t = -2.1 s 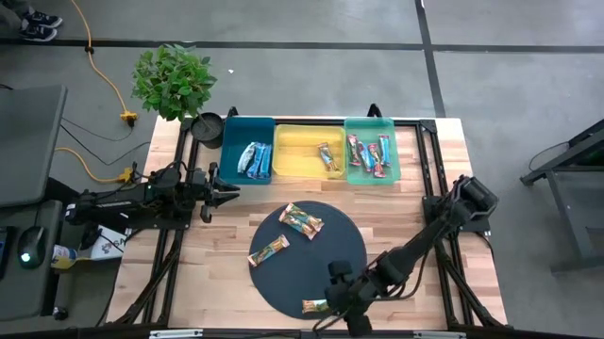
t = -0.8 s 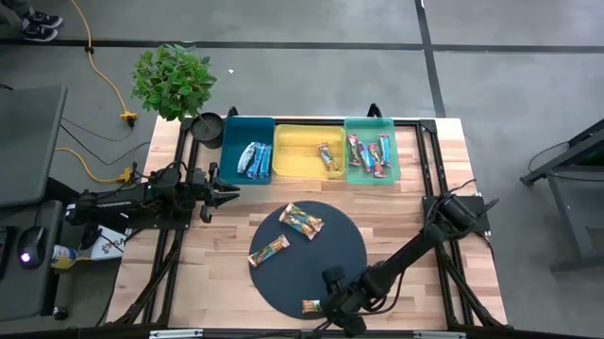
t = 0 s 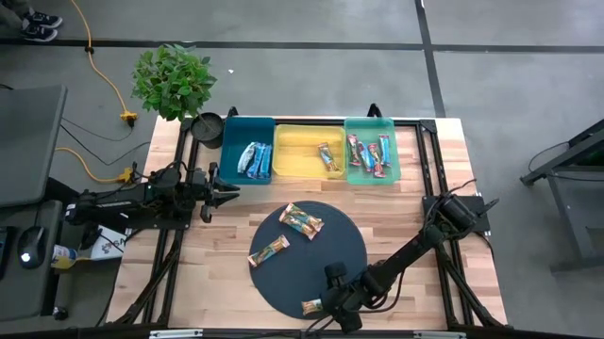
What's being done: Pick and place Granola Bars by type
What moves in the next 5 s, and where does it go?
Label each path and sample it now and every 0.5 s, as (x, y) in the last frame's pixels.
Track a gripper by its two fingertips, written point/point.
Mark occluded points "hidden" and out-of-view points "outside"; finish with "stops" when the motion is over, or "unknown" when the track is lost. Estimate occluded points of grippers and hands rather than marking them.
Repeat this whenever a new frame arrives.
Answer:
orange and teal granola bar: (322, 304) (322, 305) (318, 304) (303, 299) (298, 261) (306, 213) (296, 158) (284, 116) (294, 121) (310, 146) (313, 155)
robot's right gripper: (331, 310)/(328, 296) (331, 308)/(329, 300) (327, 306)/(326, 299) (313, 303)/(311, 296) (301, 272)/(300, 264) (315, 221)/(316, 212) (303, 166)/(305, 158) (281, 122)/(286, 117) (293, 126)/(298, 124) (311, 157)/(316, 156) (313, 156)/(318, 154)

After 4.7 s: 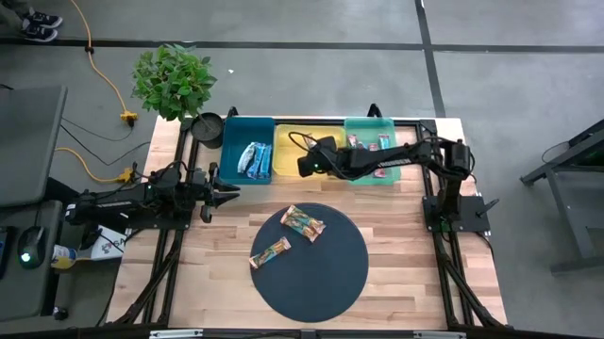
robot's right gripper: (312, 156)/(317, 155) (312, 157)/(318, 155) (285, 167)/(290, 162) (264, 197)/(263, 188) (270, 231)/(267, 220) (266, 243)/(262, 232) (271, 252)/(268, 241) (269, 256)/(264, 246) (267, 264)/(260, 253) stops

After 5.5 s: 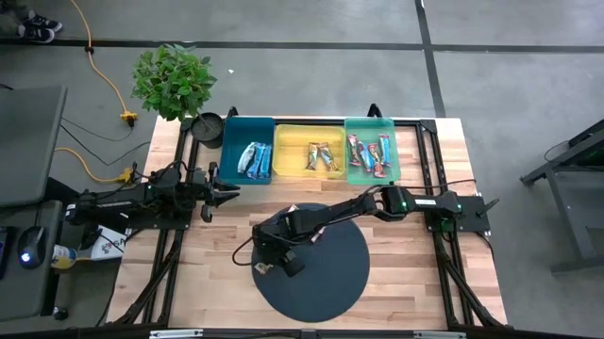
orange and teal granola bar: (275, 256) (274, 256) (271, 255) (250, 243) (226, 224) (228, 173) (252, 119) (279, 120) (293, 138) (301, 153) (301, 153)
robot's right gripper: (274, 263)/(268, 255) (272, 262)/(268, 256) (270, 260)/(268, 256) (247, 251)/(245, 247) (231, 241)/(231, 236) (226, 189)/(228, 184) (256, 119)/(260, 115) (281, 109)/(285, 107) (294, 127)/(298, 126) (295, 144)/(299, 144) (300, 146)/(303, 146)

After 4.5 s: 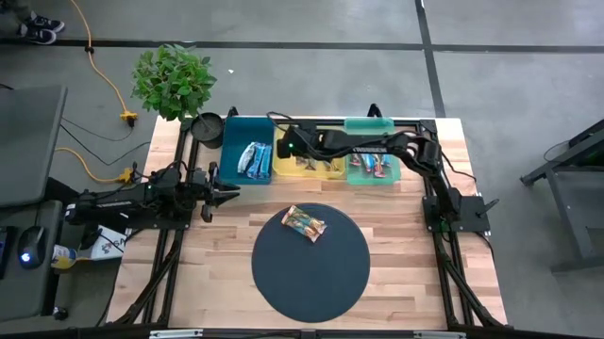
robot's right gripper: (295, 144)/(299, 144) (300, 146)/(303, 146) (300, 146)/(303, 146) (296, 148)/(300, 147) (288, 148)/(296, 146) (269, 146)/(275, 140) (273, 188)/(277, 179) (288, 210)/(292, 201) (289, 227)/(292, 218) (296, 233)/(299, 224) (296, 233)/(300, 224)

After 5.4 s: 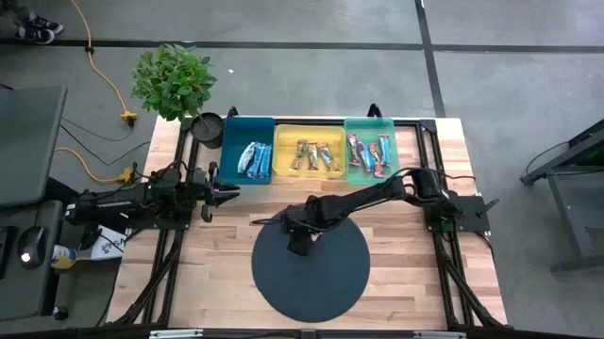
orange and teal granola bar: (301, 227) hidden hidden hidden hidden hidden hidden (294, 152) (315, 131) (309, 107) hidden
robot's right gripper: (297, 234)/(301, 225) (297, 231)/(301, 223) (298, 228)/(299, 224) (297, 229)/(298, 226) (296, 230)/(297, 228) (274, 226)/(275, 224) (255, 210)/(256, 208) (278, 173)/(279, 171) (321, 131)/(323, 130) (306, 108)/(308, 107) (298, 132)/(300, 131)

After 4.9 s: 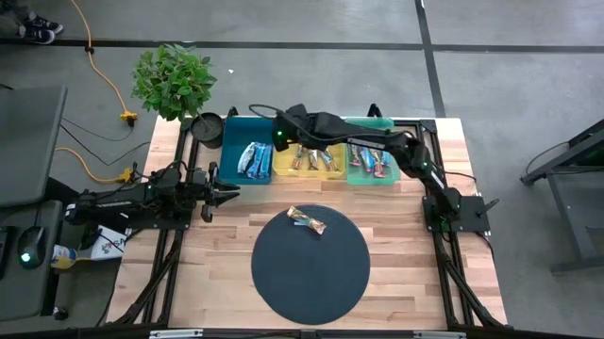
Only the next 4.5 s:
robot's right gripper: (297, 127)/(299, 126) (307, 139)/(309, 138) (315, 149)/(317, 148) (312, 148)/(317, 147) (297, 141)/(302, 138) (298, 186)/(301, 181) (306, 222)/(312, 210) (307, 230)/(314, 217) stops

